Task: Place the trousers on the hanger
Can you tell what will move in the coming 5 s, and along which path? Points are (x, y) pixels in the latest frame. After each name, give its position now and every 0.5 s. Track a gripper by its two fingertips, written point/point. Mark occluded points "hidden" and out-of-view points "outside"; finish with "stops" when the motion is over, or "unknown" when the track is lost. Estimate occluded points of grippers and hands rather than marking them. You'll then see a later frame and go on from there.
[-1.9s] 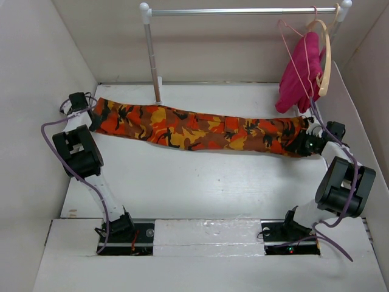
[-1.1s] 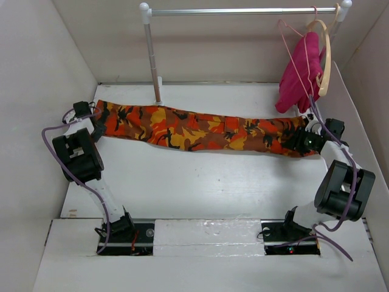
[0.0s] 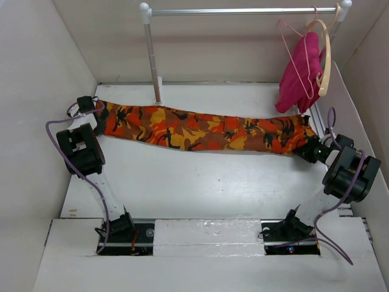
orange camouflage trousers: (203, 130) (205, 144) (198, 163) (198, 163) (198, 163) (198, 163) (198, 163) (198, 163) (198, 163) (198, 163) (213, 167)
robot's left gripper: (101, 133)/(102, 133) (94, 151)/(95, 150) (79, 169)/(80, 168) (105, 136)/(116, 124) (201, 147)/(213, 146) (204, 162)/(215, 163) (193, 170)/(203, 170) (199, 162)/(210, 162) (197, 160)/(209, 161) (203, 164)/(204, 164) (199, 171)/(200, 171)
robot's right gripper: (294, 150)/(295, 151) (300, 164)/(300, 164) (298, 176)/(298, 176) (293, 166)/(302, 173) (315, 162)/(326, 169) (272, 147)/(272, 147) (273, 159)/(273, 159) (307, 139)/(323, 143) (307, 172)/(322, 185) (306, 170)/(310, 174) (328, 148)/(328, 148)

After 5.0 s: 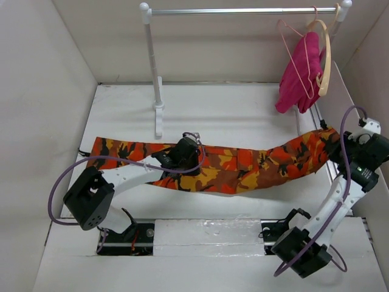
orange camouflage trousers: (214, 167) (248, 165) (251, 161) (228, 161) (204, 162) (178, 166) (174, 171) stops
robot's left gripper: (199, 172)/(200, 172) (216, 191)/(217, 191) (239, 189)/(240, 189) (162, 121)/(163, 120) (140, 108)/(141, 107) (113, 101)/(115, 100) (128, 121)/(131, 120) (155, 158)/(158, 156) (148, 153)/(150, 151) (169, 119)/(170, 118) (221, 148)/(222, 148)
robot's right gripper: (329, 147)/(329, 147) (351, 121)/(351, 121) (315, 105)/(315, 105) (252, 100)/(252, 100) (194, 108)/(194, 108) (134, 145)/(137, 142) (167, 139)/(168, 138) (224, 169)/(224, 169) (229, 180)/(229, 180) (237, 130)/(237, 130) (297, 55)/(308, 51)

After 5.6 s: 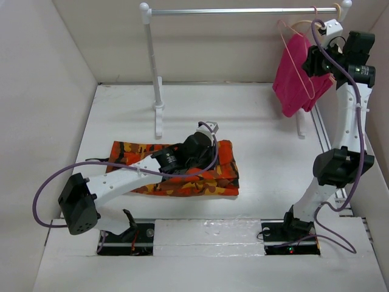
pink wire hanger: (301, 54) (298, 51) (294, 46) (265, 88) (256, 116) (246, 130) (243, 153) (242, 170) (239, 175) (236, 179) (233, 176)
robot's left gripper: (216, 161)/(217, 161) (215, 160)/(217, 161) (228, 117)/(241, 120) (244, 100)/(259, 101) (238, 104)/(251, 104) (249, 107)/(251, 106) (241, 140)/(242, 140) (246, 157)/(247, 157) (235, 164)/(236, 163) (227, 166)/(228, 166) (224, 164)/(225, 163)
robot's right gripper: (302, 66)/(311, 62) (300, 69)/(300, 69) (302, 60)/(302, 60) (272, 105)/(272, 105) (262, 127)/(262, 127) (258, 135)/(258, 135) (258, 155)/(269, 148) (252, 164)/(252, 164) (242, 167)/(246, 165) (233, 171)/(240, 166) (231, 170)/(231, 170)

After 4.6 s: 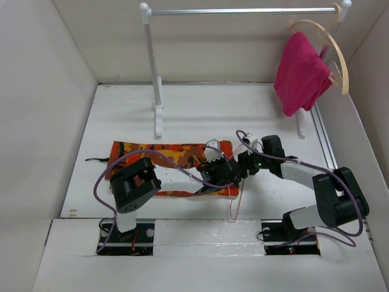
orange camouflage trousers: (175, 170) (178, 170) (199, 168) (207, 167) (208, 164) (207, 159) (207, 154) (214, 148) (209, 136) (214, 124) (245, 94)
pink wire hanger: (235, 179) (232, 176) (220, 170) (208, 171) (209, 161) (213, 147) (217, 135) (217, 131) (214, 120) (224, 103) (263, 66)
robot's left gripper: (226, 165)/(227, 165) (223, 163)/(224, 162) (208, 158)/(209, 158) (198, 159)/(199, 159) (205, 154)/(206, 153) (216, 120)/(217, 120) (218, 116)/(220, 116) (218, 116)/(219, 116) (216, 102)/(227, 102) (191, 85)/(221, 82) (167, 115)/(193, 111)
robot's right gripper: (232, 173)/(239, 168) (232, 171)/(232, 171) (259, 170)/(259, 170) (266, 169)/(266, 169) (265, 170)/(271, 169) (252, 137)/(261, 127) (207, 149)/(212, 138) (209, 143)/(209, 143) (206, 131)/(206, 131) (212, 118)/(212, 118) (257, 72)/(257, 72)

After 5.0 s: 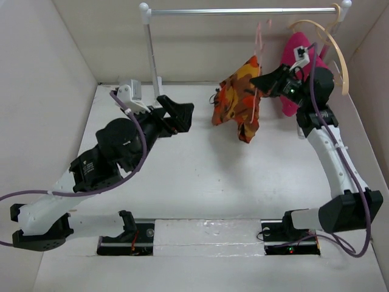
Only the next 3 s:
orange camouflage trousers: (238, 99) (259, 89) (272, 86) (279, 86) (279, 93) (279, 96) (267, 88)
pink wire hanger: (258, 69) (279, 58) (293, 50) (301, 48) (301, 55) (299, 57) (291, 52)
robot's left gripper: (166, 108)/(193, 104) (163, 130)/(188, 126) (166, 133)/(191, 129) (168, 133)/(194, 129) (168, 133)/(193, 128) (167, 134)/(192, 129) (172, 135)/(196, 131)
robot's right gripper: (251, 78)/(251, 78) (273, 56)/(273, 56) (287, 51)/(287, 51) (295, 53)/(295, 53) (292, 58)/(294, 60) (307, 53)/(317, 58) (312, 70)/(331, 72)

